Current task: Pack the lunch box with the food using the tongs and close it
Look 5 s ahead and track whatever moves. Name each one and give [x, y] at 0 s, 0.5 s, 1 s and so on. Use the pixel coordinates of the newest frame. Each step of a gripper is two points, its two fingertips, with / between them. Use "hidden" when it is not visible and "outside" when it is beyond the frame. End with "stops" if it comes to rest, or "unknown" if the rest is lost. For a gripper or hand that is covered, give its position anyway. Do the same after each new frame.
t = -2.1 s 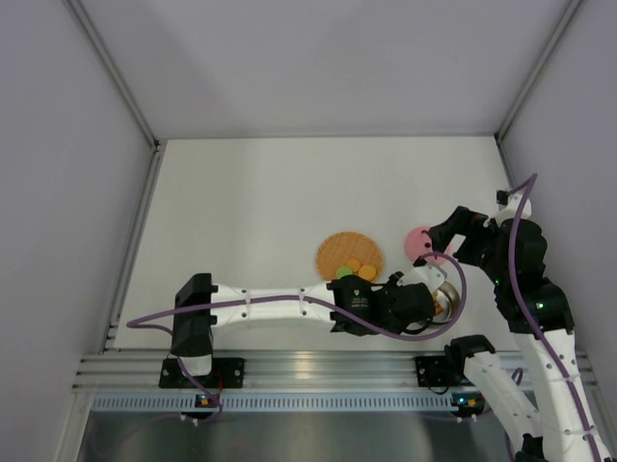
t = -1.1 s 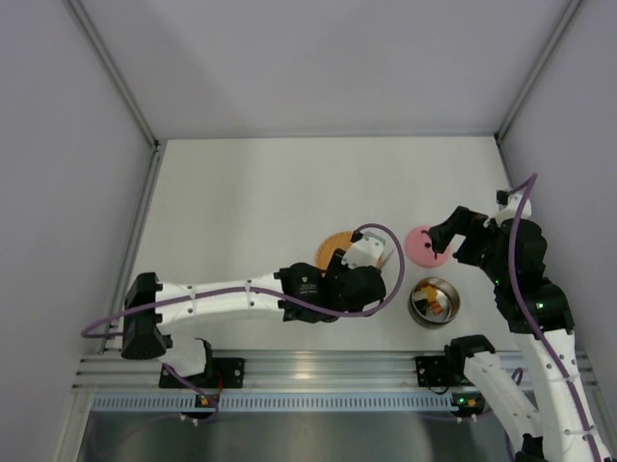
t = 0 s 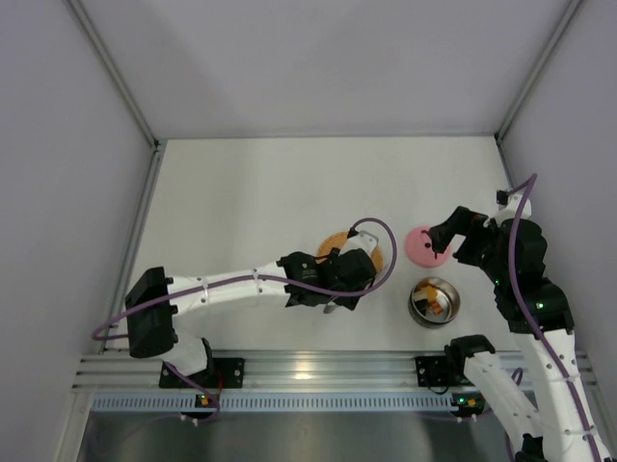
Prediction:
metal tongs: [350, 287] [350, 289] [350, 290] [351, 287] [371, 291] [402, 311] [407, 319] [385, 299] [342, 275] [332, 290] [329, 293]
round orange cookie: hidden hidden hidden hidden [396, 273] [432, 295] [438, 307] [439, 313] stops
robot's left gripper: [338, 285]/[355, 294] [339, 287]/[356, 296] [341, 288]/[353, 295] [342, 288]/[353, 294] [367, 286]/[378, 295] [393, 309]/[404, 320] [393, 312]/[408, 329] [376, 291]/[393, 305] [318, 276]/[338, 283] [312, 290]/[330, 297] [314, 293]/[331, 300]

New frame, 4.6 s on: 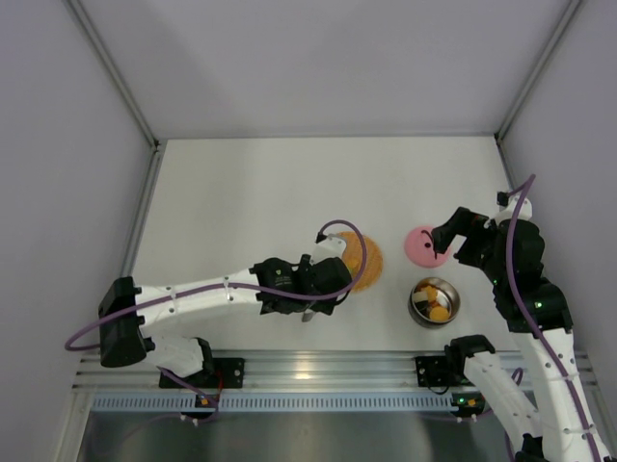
metal tongs: [330, 293] [329, 293] [330, 291] [344, 287] [375, 292] [404, 307] [412, 309] [399, 298] [353, 276] [337, 282] [337, 286]
round green cookie: hidden hidden hidden [365, 265] [401, 270] [433, 289] [443, 295] [446, 300] stops
robot's left gripper: [312, 291]/[330, 299] [314, 293]/[331, 300] [317, 293]/[329, 299] [328, 283]/[340, 288] [371, 292]/[382, 300] [392, 306]/[403, 316] [400, 305]/[414, 319] [392, 294]/[408, 307] [326, 268]/[344, 275] [323, 281]/[340, 289] [326, 285]/[342, 293]

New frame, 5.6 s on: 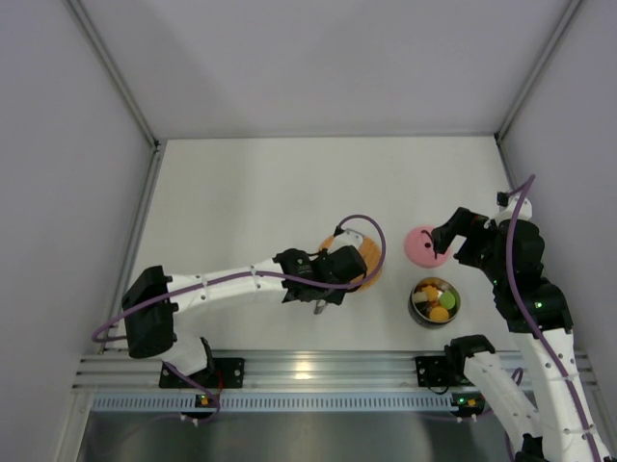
metal tongs: [337, 286] [349, 283] [381, 291] [404, 311] [390, 294] [344, 251] [272, 231] [245, 237] [249, 240] stops
round orange cookie: hidden hidden [409, 269] [434, 292] [436, 297] stops
robot's left gripper: [327, 285]/[339, 291] [333, 278]/[344, 284] [373, 289]/[384, 297] [393, 311]/[405, 322] [398, 309]/[413, 324] [339, 253]/[355, 259] [243, 226]/[258, 220] [238, 253]/[255, 244] [241, 256]/[262, 243] [236, 234]/[260, 221] [244, 236]/[268, 233]
robot's right gripper: [435, 230]/[470, 240] [435, 230]/[470, 240] [435, 230]/[470, 240] [435, 230]/[470, 240] [435, 230]/[470, 240] [435, 230]/[470, 240] [434, 230]/[470, 240] [434, 230]/[470, 240] [431, 231]/[467, 241] [428, 232]/[462, 242] [427, 234]/[453, 240]

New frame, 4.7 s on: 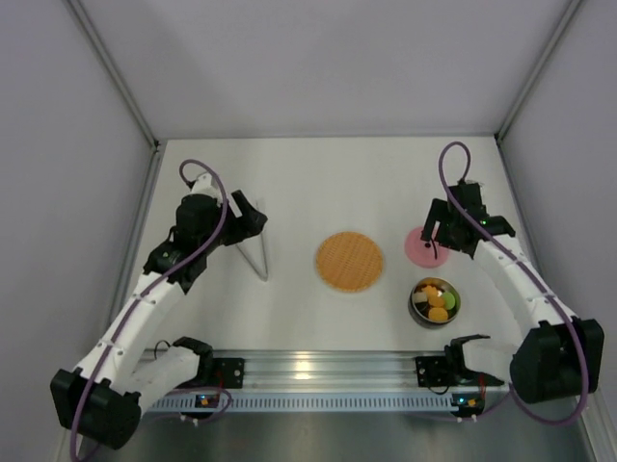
round pink lid: [427, 246] [427, 246] [431, 234] [445, 224] [452, 264] [451, 290] [446, 296] [440, 295] [437, 297] [431, 293] [426, 287]
round steel lunch box: [434, 302] [434, 302] [434, 302] [434, 302] [434, 302] [434, 302] [434, 302] [434, 302] [434, 302] [430, 298] [424, 291]
robot's left gripper: [240, 225]/[265, 217] [242, 244]/[267, 244] [237, 249]/[264, 252] stops
robot's right gripper: [429, 236]/[459, 244] [426, 237]/[446, 241] [431, 238]/[432, 238] [449, 217]/[450, 218] [461, 254]/[462, 255] [457, 285]/[458, 285] [452, 293]/[452, 293] [443, 292]/[444, 293] [441, 291]/[442, 291] [437, 291]/[438, 292] [432, 288]/[433, 288]

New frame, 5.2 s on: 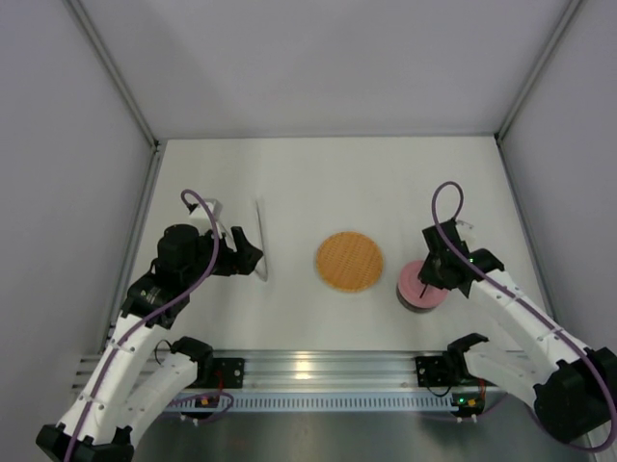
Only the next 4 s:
round pink lid: [423, 284] [405, 249] [390, 217] [381, 203] [386, 206] [393, 210] stops
round steel lunch box: [421, 289] [403, 255] [389, 223] [380, 210] [385, 213] [391, 217] stops
robot's right gripper: [425, 279]/[426, 279] [406, 250]/[407, 250] [391, 210]/[391, 211] [379, 197]/[385, 199] [381, 199]/[391, 202] [386, 202]/[399, 206] [392, 202]/[406, 205] [390, 213]/[403, 216] [393, 205]/[407, 207]

